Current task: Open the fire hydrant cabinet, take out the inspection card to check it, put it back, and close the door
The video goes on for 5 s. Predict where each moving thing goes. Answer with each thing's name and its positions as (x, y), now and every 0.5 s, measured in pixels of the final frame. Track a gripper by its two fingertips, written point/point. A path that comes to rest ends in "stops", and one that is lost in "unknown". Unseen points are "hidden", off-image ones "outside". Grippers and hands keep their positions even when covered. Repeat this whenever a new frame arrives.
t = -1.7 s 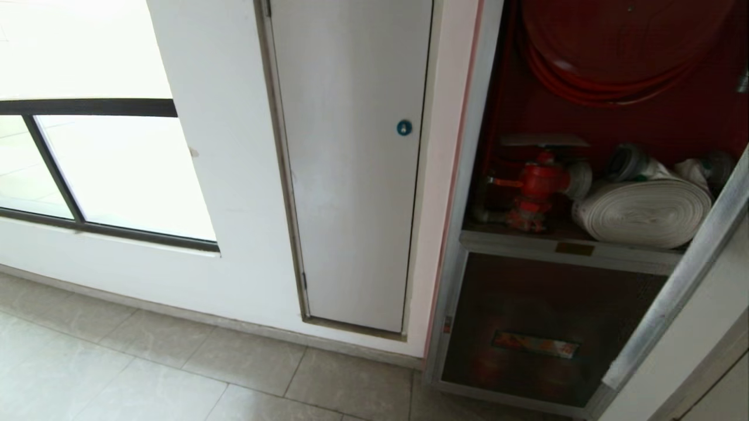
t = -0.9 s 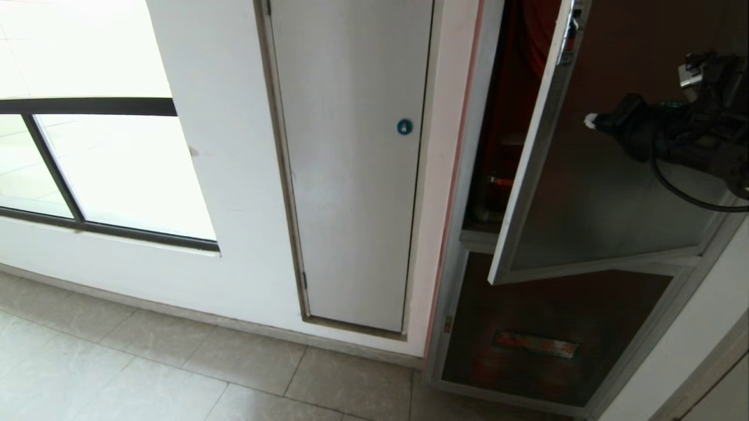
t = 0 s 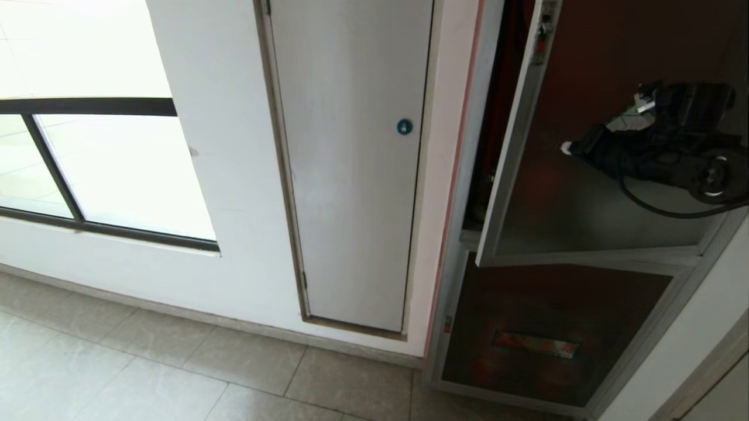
black gripper with white tips: (564, 145)/(564, 151) (579, 157)/(579, 164) outside outside outside outside outside outside outside outside outside

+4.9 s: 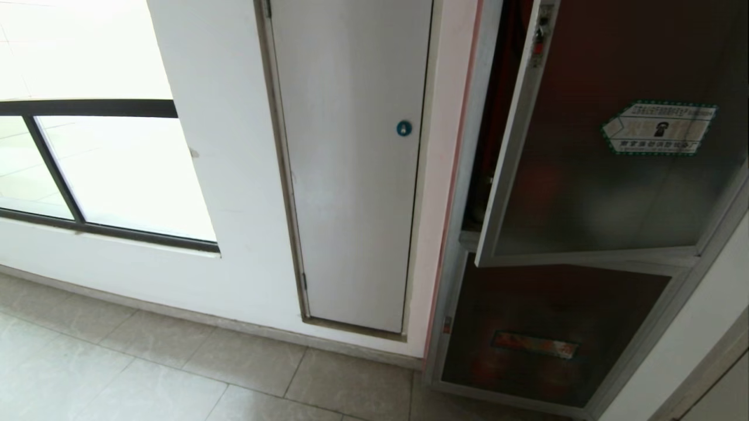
metal-framed glass cabinet door: (624, 126) (642, 149) (660, 172) (677, 210) (690, 280) (698, 327) stops

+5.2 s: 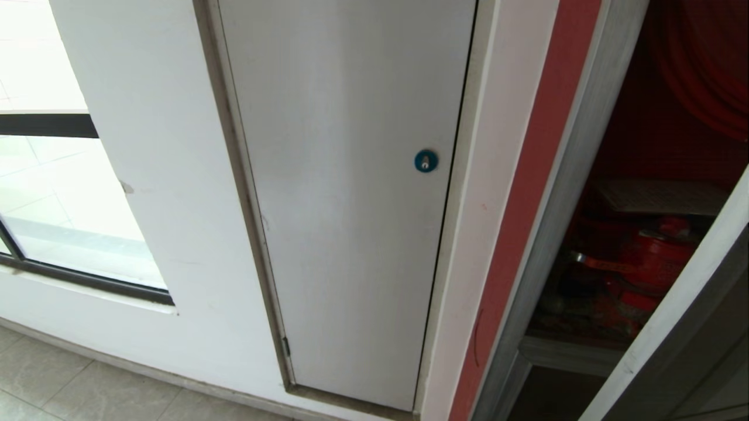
metal-framed glass cabinet door: (698, 327) (692, 285) (685, 247) (676, 215) (666, 201) stops
black gripper with white tips: outside outside (681, 181)/(681, 190) (634, 169)/(634, 177) (609, 159)/(609, 167) (598, 158)/(598, 166) (596, 156)/(596, 164) (614, 150)/(614, 158) (666, 92)/(666, 100) (720, 8)/(720, 18) outside

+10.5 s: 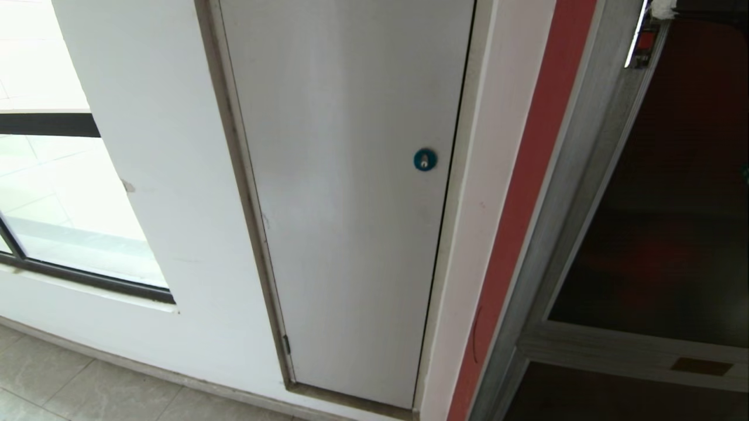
black gripper with white tips: (654, 5)/(654, 13) (647, 11)/(647, 20) (643, 15)/(643, 23) (640, 18)/(640, 26) (637, 21)/(637, 29) (638, 24)/(638, 32) (641, 27)/(641, 35) (667, 19)/(667, 27) outside outside outside

